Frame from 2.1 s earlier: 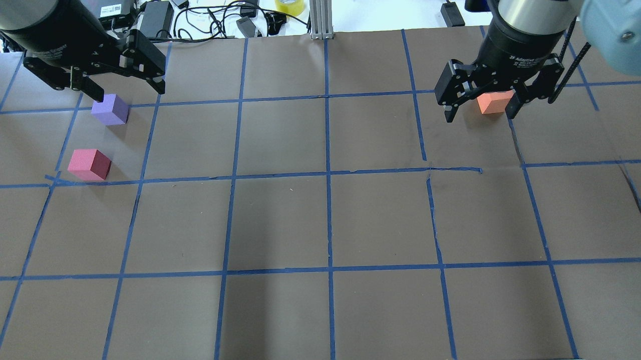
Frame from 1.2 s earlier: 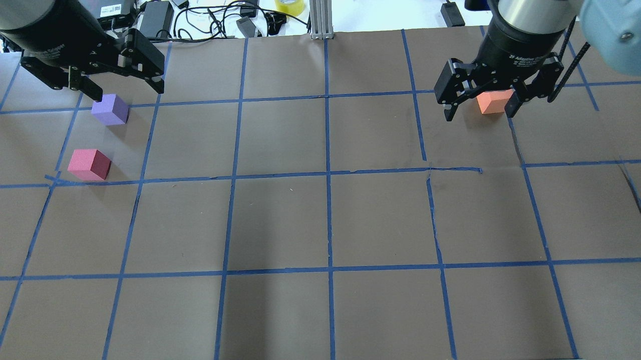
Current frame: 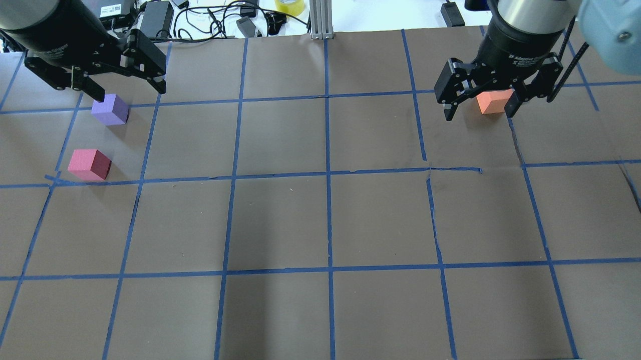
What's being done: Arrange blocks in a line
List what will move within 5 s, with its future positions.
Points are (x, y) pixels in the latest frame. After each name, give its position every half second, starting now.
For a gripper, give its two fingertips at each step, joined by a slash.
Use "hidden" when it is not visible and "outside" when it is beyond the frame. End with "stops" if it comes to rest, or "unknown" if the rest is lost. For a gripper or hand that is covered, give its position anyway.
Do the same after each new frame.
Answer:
robot's right gripper: (450, 116)/(505, 113) (449, 114)/(505, 111) (450, 112)/(506, 109) (465, 100)/(519, 99) (489, 74)/(538, 72) (489, 79)/(528, 75) (485, 85)/(519, 79) (484, 90)/(518, 85) (482, 95)/(515, 91) (481, 97)/(512, 93) (485, 92)/(506, 89)

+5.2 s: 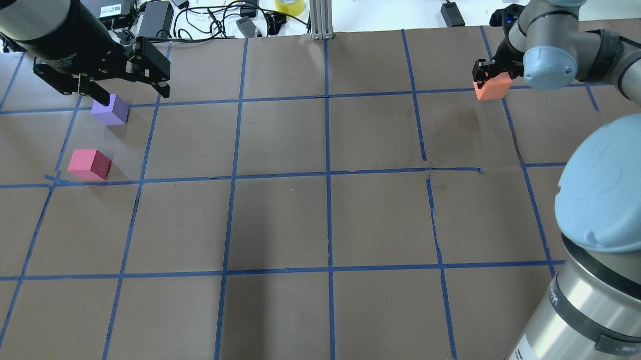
orange block: (492, 85) (442, 84) (389, 93) (342, 104) (317, 112) (314, 113) stops
robot's left gripper: (112, 101)/(166, 93) (112, 101)/(166, 92) (112, 100)/(166, 92) (109, 100)/(164, 92) (109, 101)/(164, 93) (114, 103)/(167, 94) (113, 103)/(167, 95) (114, 104)/(168, 96) (115, 100)/(169, 92) (175, 93)/(222, 80) (247, 101)/(286, 90)
robot's right gripper: (481, 84)/(503, 81) (422, 80)/(445, 80) (358, 94)/(381, 95) (318, 102)/(339, 100) (308, 113)/(329, 111) (304, 113)/(324, 111) (299, 112)/(327, 109) (297, 105)/(331, 103) (349, 76)/(389, 74) (410, 59)/(460, 57) (423, 82)/(473, 80)

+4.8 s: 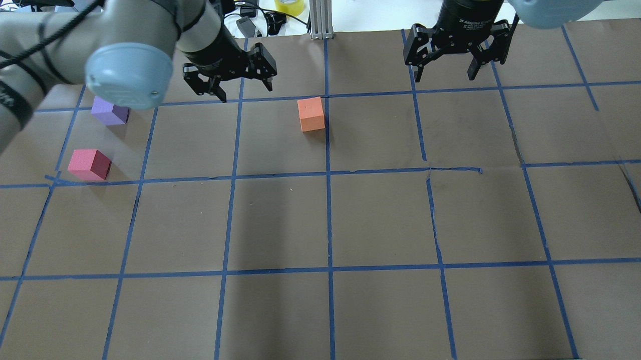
orange block: (311, 114) (311, 114) (311, 114) (308, 116) (307, 114) (307, 110) (308, 111) (309, 112) (309, 112) (300, 107) (247, 93)
robot's left gripper: (224, 97)/(266, 86) (267, 106)/(303, 96) (288, 113)/(320, 103) (293, 118)/(324, 109) (299, 116)/(320, 109) (295, 104)/(321, 97) (297, 106)/(320, 101) (296, 108)/(322, 101) (293, 109)/(324, 101) (293, 110)/(320, 103) (243, 88)/(262, 84)
robot's right gripper: (419, 78)/(468, 76) (429, 90)/(479, 89) (441, 78)/(492, 78) (427, 93)/(477, 96) (428, 111)/(479, 114) (431, 118)/(483, 120) (427, 128)/(480, 125) stops

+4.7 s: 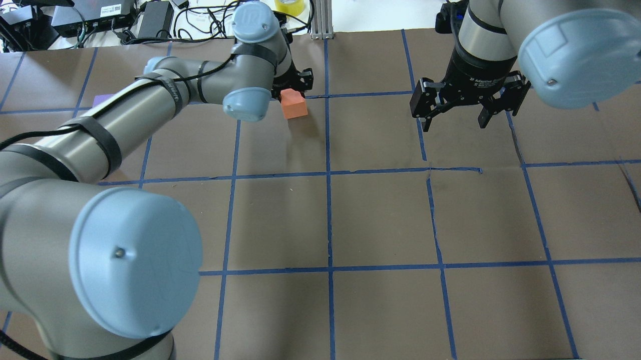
orange block: (293, 103) (223, 88) (151, 98) (80, 111) (81, 124) (85, 133) (92, 136) (98, 138) stops
robot's left gripper: (286, 101)/(306, 96) (213, 84)/(233, 79) (101, 88)/(119, 87) (68, 106)/(85, 106) (70, 124)/(86, 123) (82, 130)/(96, 128) (90, 134)/(104, 132) (89, 136)/(103, 134) (86, 136)/(104, 134) (63, 125)/(95, 123) (53, 106)/(95, 102)

